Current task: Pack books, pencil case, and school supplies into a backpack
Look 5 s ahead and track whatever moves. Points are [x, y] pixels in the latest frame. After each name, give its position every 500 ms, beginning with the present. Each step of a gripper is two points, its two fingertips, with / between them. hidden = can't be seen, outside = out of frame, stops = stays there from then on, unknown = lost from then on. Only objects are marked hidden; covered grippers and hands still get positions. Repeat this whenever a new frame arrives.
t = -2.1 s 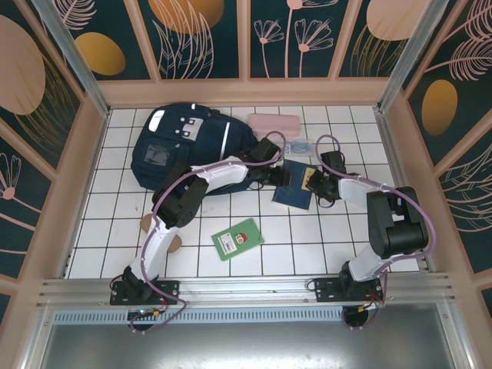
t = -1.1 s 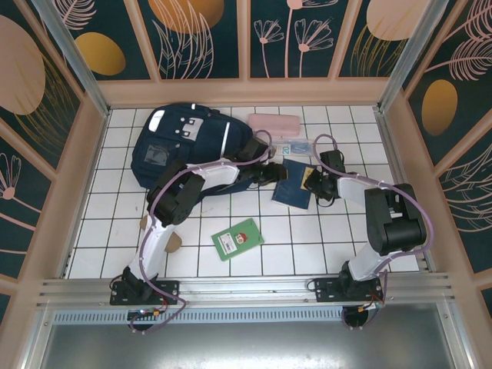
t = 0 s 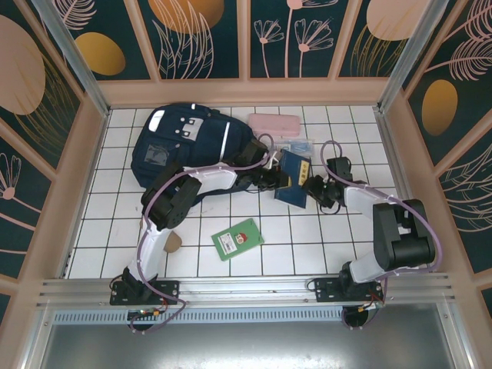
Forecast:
blue book with yellow label: [293, 178] [295, 170] [297, 167] [297, 171] [298, 171] [284, 166] [259, 155] [237, 145] hidden hidden hidden
left gripper: [291, 181]/[284, 184] [293, 174]/[287, 178] [292, 165]/[282, 172] [277, 153]/[263, 164] [254, 149]/[248, 158] [246, 148]/[243, 154] [233, 130]/[231, 135] [216, 112]/[215, 115] [213, 108]/[212, 112] stops
right gripper: [303, 185]/[308, 194] [304, 177]/[317, 194] [309, 171]/[319, 187] [310, 172]/[316, 181] [310, 173]/[314, 179] [296, 167]/[301, 174] [271, 154]/[276, 161] [246, 144]/[250, 151] [229, 149]/[233, 155] [211, 154]/[216, 160] [218, 153]/[226, 161]

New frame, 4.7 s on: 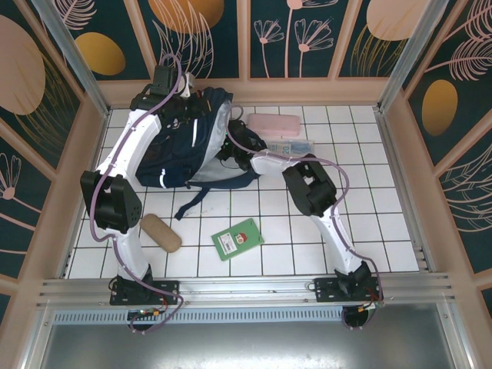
green notebook: [238, 239] [238, 239] [238, 239] [238, 238] [242, 234] [250, 223] [255, 217] [255, 217] [253, 214] [253, 216] [256, 218]
left gripper: [210, 105]/[209, 109] [211, 110]/[210, 114] [218, 128]/[218, 132] [215, 131]/[213, 137] [219, 151]/[211, 162] [232, 190]/[226, 198] [241, 215]/[237, 221] stops
right gripper: [213, 152]/[219, 159] [222, 154]/[231, 161] [236, 203]/[238, 211] [235, 217]/[238, 226] [244, 218]/[247, 225] [259, 207]/[262, 214] [268, 206]/[271, 213] [265, 207]/[269, 214] [267, 199]/[275, 211] [261, 208]/[272, 218] [263, 210]/[275, 220]

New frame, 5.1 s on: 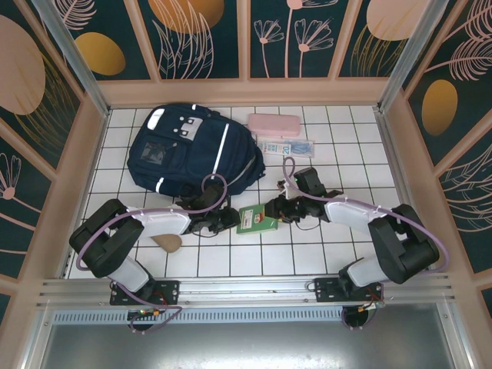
green notebook: [257, 218] [264, 212] [274, 194] [274, 188] [266, 170] [236, 152] [208, 145] hidden hidden hidden [212, 158]
left gripper: [241, 218]/[237, 224] [245, 203]/[241, 210] [247, 158]/[241, 165] [247, 158]/[242, 164] [228, 135]/[226, 139] [211, 115]/[210, 120] stops
right gripper: [264, 210]/[277, 220] [271, 204]/[275, 211] [282, 190]/[287, 196] [282, 183]/[287, 189] [275, 166]/[279, 172] [245, 148]/[250, 154] [216, 140]/[221, 147] [214, 143]/[220, 152] [216, 147]/[220, 156] [218, 150]/[223, 158] [219, 153]/[227, 160]

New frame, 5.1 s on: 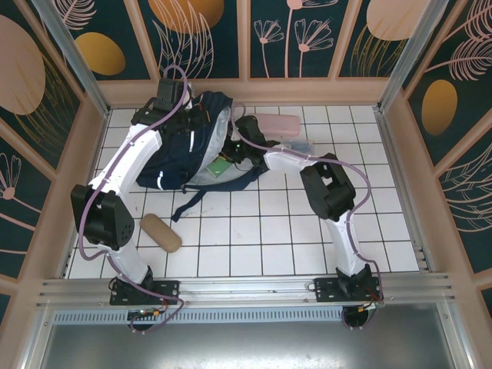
left gripper: [209, 115]/[208, 120] [210, 117]/[208, 121] [210, 118]/[208, 122] [210, 118]/[208, 122] [210, 117]/[208, 122] [210, 117]/[208, 121] [210, 117]/[208, 121] [210, 117]/[208, 121] [213, 123]/[212, 128] [215, 129]/[213, 133] [216, 130]/[214, 135]
right gripper: [219, 153]/[228, 161] [220, 156]/[233, 167] [220, 156]/[234, 169] [219, 153]/[227, 165] [214, 150]/[220, 160] [211, 147]/[217, 157] [218, 153]/[224, 161] [234, 150]/[241, 161] [282, 137]/[286, 144] [284, 118]/[288, 125] [284, 123]/[288, 130]

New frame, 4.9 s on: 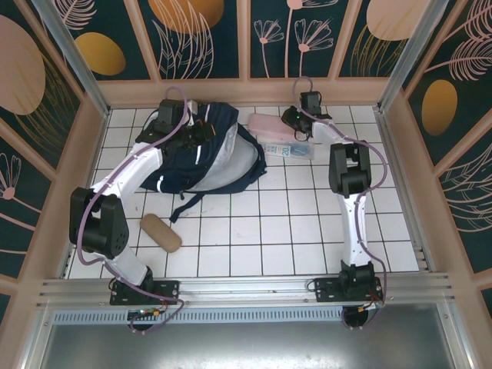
pink pencil case: [274, 127] [286, 150] [285, 175] [287, 175] [287, 175] [287, 175] [282, 170] [285, 171] [288, 167] [287, 165] [278, 164]
clear ruler set pouch: [286, 149] [277, 173] [260, 183] stops
left gripper: [215, 130]/[214, 135] [218, 132]/[216, 137] [223, 135]/[218, 144] [264, 150]/[258, 159] [276, 167]/[272, 174] [277, 171]/[274, 178] [276, 173]/[273, 179] [277, 173]/[274, 179] [275, 153]/[271, 161] [250, 151]/[242, 160] [241, 159]/[235, 164]
right gripper: [282, 117]/[286, 124] [290, 149]/[294, 156] [278, 176]/[281, 182] [292, 162]/[296, 170] [291, 171]/[299, 179] [289, 171]/[299, 181] [284, 165]/[296, 179] [285, 171]/[295, 182] [288, 169]/[296, 178] [286, 168]/[295, 176] [278, 166]/[286, 175]

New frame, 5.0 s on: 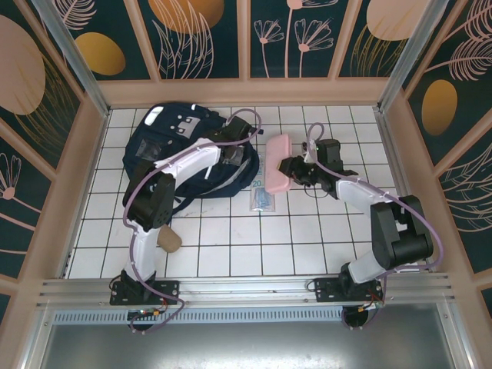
pink pencil case: [278, 164] [252, 154] [218, 151] [208, 147] [208, 148] [208, 150] hidden hidden hidden hidden hidden
clear ruler set pouch: [262, 183] [262, 183] [262, 183] [262, 183] [262, 183] [262, 183] [262, 183] [262, 183] [262, 182] [262, 179] [272, 172]
left gripper: [241, 159]/[235, 164] [214, 123]/[212, 128] [209, 120]/[207, 125] [208, 120]/[206, 125] [210, 122]/[207, 128] [213, 128]/[211, 133] [224, 139]/[218, 148] [246, 185]/[242, 193] [248, 193]/[246, 199] [248, 187]/[245, 194] [244, 160]/[237, 167]
right gripper: [278, 166]/[286, 175] [252, 156]/[261, 164] [216, 154]/[224, 161] [210, 155]/[217, 164] [218, 157]/[225, 166] [232, 158]/[239, 167] [270, 184]/[274, 191] [268, 186]/[275, 193] [265, 186]/[273, 194] [265, 184]/[272, 192] [274, 180]/[279, 185]

